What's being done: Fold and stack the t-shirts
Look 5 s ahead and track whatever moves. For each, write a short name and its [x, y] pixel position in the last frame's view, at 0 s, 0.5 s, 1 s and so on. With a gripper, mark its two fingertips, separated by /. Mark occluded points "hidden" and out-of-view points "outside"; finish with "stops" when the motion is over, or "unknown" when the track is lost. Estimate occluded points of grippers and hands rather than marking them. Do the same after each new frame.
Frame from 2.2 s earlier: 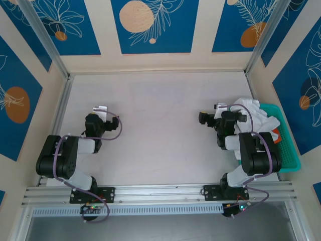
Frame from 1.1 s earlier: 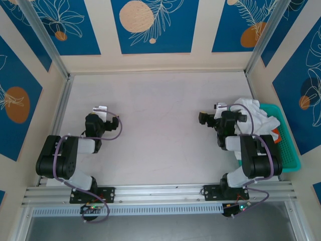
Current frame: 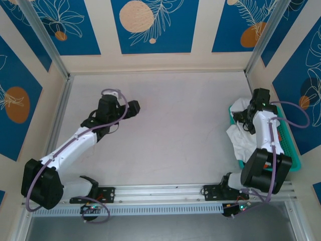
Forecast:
white printed t-shirt: [252, 131] [249, 127] [211, 95] [126, 97] [122, 117] [122, 117] [122, 117] [121, 117] [121, 117] [138, 104] [156, 89]
robot's left gripper: [120, 109]/[136, 104] [126, 117]/[140, 117] [99, 97]/[121, 96] [77, 102]/[100, 99] [94, 125]/[110, 119] [94, 155]/[106, 147] [99, 156]/[104, 152] [102, 148]/[102, 148] [104, 142]/[104, 142] [111, 103]/[111, 103] [87, 32]/[87, 32]
robot's right gripper: [246, 118]/[252, 128] [242, 100]/[243, 100] [190, 46]/[191, 46] [172, 52]/[184, 60] [166, 110]/[174, 114] [148, 125]/[154, 128] [141, 129]/[146, 130] [146, 131]/[154, 132] [149, 135]/[151, 135] [165, 106]/[165, 106] [203, 59]/[204, 59]

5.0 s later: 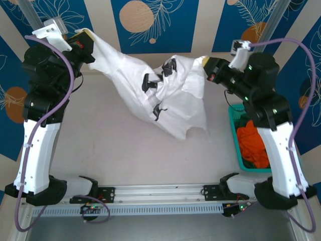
white printed t-shirt: [157, 88] [154, 84] [155, 82] [164, 110] [166, 101] [166, 102] [166, 103] [159, 107] [146, 114] [134, 120] [134, 120]
robot's left gripper: [87, 32]/[87, 32] [93, 49]/[93, 49] [52, 31]/[52, 31] [109, 54]/[115, 52] [115, 106]/[131, 101] [127, 131]/[140, 123] [135, 130]/[145, 126] [137, 129]/[137, 129] [102, 124]/[102, 124] [85, 120]/[97, 110] [133, 151]/[145, 148]
robot's right gripper: [205, 60]/[206, 60] [205, 68]/[205, 68] [235, 46]/[235, 46] [196, 51]/[201, 53] [199, 103]/[210, 111] [198, 129]/[208, 135] [195, 130]/[203, 134] [195, 132]/[198, 133] [159, 148]/[161, 149] [147, 122]/[157, 125] [173, 119]/[183, 123]

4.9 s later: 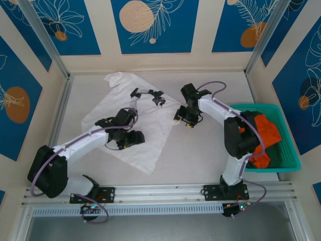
white printed t-shirt: [134, 120] [134, 120] [132, 120] [133, 120] [134, 120] [134, 120] [135, 120] [137, 119] [141, 118] [141, 123] [141, 124]
robot's left gripper: [130, 146]/[141, 142] [126, 157]/[137, 156] [114, 152]/[122, 151] [99, 141]/[106, 139] [93, 129]/[106, 123] [88, 153]/[99, 145] [93, 158]/[100, 151] [98, 142]/[98, 142] [96, 120]/[96, 120] [113, 153]/[119, 150] [121, 160]/[130, 157]
robot's right gripper: [177, 121]/[186, 125] [164, 123]/[171, 124] [179, 124]/[181, 124] [193, 145]/[194, 145] [196, 146]/[206, 150] [187, 147]/[194, 151] [186, 148]/[188, 149] [190, 127]/[190, 127] [182, 118]/[182, 118] [193, 139]/[201, 144] [187, 149]/[193, 152]

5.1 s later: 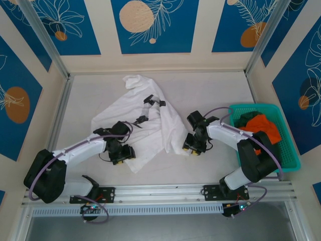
white printed t-shirt: [141, 124] [141, 124] [141, 124] [141, 124] [141, 124] [141, 119] [142, 117] [144, 118] [154, 53] [160, 102] [154, 116]
robot's left gripper: [123, 162]/[132, 159] [129, 166]/[139, 164] [131, 165]/[140, 163] [132, 169]/[139, 168] [134, 172]/[140, 171] [133, 159]/[133, 159] [115, 103]/[115, 103] [100, 140]/[100, 140] [94, 37]/[94, 37] [88, 149]/[94, 146] [89, 131]/[97, 126]
robot's right gripper: [186, 150]/[192, 152] [189, 154]/[192, 156] [190, 155]/[190, 155] [188, 152]/[189, 153] [188, 152]/[189, 152] [192, 142]/[192, 142] [199, 104]/[199, 104] [199, 127]/[200, 127] [225, 29]/[226, 29] [202, 152]/[203, 153] [200, 132]/[207, 137]

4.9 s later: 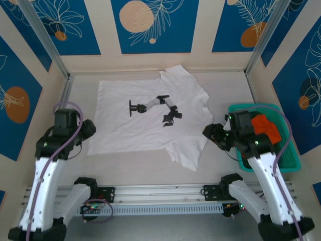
white printed t-shirt: [154, 116] [154, 116] [154, 117] [154, 117] [154, 117] [154, 117] [154, 123] [154, 113] [154, 106] [155, 106] [156, 123]
robot's left gripper: [82, 131]/[90, 126] [97, 148]/[104, 143] [92, 158]/[99, 151] [88, 155]/[93, 148] [90, 154]/[94, 149] [92, 151]/[92, 151] [90, 155]/[90, 155] [87, 123]/[87, 123] [94, 111]/[94, 111] [99, 137]/[99, 137] [98, 157]/[98, 157]
robot's right gripper: [204, 133]/[212, 139] [189, 146]/[196, 150] [192, 157]/[198, 163] [194, 163]/[201, 170] [193, 169]/[197, 172] [195, 170]/[195, 171] [197, 178]/[197, 178] [188, 125]/[188, 126] [186, 98]/[186, 98] [190, 118]/[191, 118] [201, 166]/[201, 166]

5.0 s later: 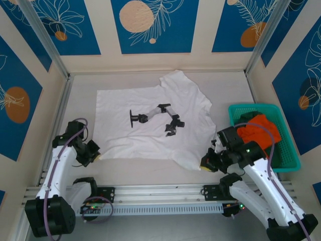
white printed t-shirt: [156, 123] [157, 127] [157, 120] [157, 114] [157, 114] [157, 115] [154, 117] [151, 118] stops
robot's left gripper: [98, 157]/[98, 157] [94, 153]/[94, 153] [93, 127]/[93, 127] [96, 122]/[97, 121] [95, 117]/[103, 112] [107, 142]/[115, 137] [106, 142]/[108, 141] [94, 148]/[98, 146] [83, 137]/[93, 130] [97, 140]/[107, 134] [100, 144]/[110, 140]
robot's right gripper: [201, 165]/[201, 166] [206, 174]/[207, 174] [193, 127]/[193, 127] [189, 104]/[190, 104] [190, 107]/[198, 111] [196, 135]/[201, 139] [201, 138]/[207, 142] [204, 139]/[211, 144] [197, 129]/[206, 134] [173, 121]/[181, 124] [172, 125]/[178, 128]

